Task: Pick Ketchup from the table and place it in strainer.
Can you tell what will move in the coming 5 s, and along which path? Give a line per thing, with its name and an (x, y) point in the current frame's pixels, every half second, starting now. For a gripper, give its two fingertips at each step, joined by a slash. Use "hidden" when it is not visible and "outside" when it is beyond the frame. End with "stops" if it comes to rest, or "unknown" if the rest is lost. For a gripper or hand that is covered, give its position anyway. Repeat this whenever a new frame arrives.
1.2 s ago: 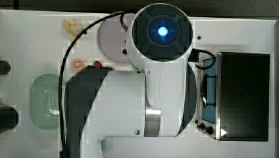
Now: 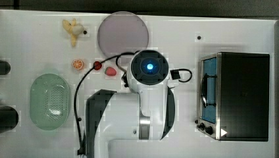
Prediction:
red ketchup bottle: hidden hidden hidden (138, 87) (137, 87) (136, 88) (122, 86) (95, 82) (63, 95) (47, 105) (52, 102)
gripper: (153, 96)/(132, 83) (155, 96)/(133, 94) (151, 94)/(131, 96) (147, 95)/(130, 99) (145, 93)/(132, 95) (146, 93)/(132, 96) (146, 92)/(131, 95) (107, 81)/(89, 84) (62, 108)/(46, 109) (45, 115)/(29, 116) (53, 112)/(33, 111)

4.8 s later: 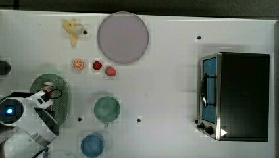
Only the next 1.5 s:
red ketchup bottle: (48, 104) (54, 101) (54, 103) hidden
gripper: (48, 114)/(29, 113) (57, 107)/(35, 102) (62, 110)/(39, 97) (116, 93)/(93, 70)

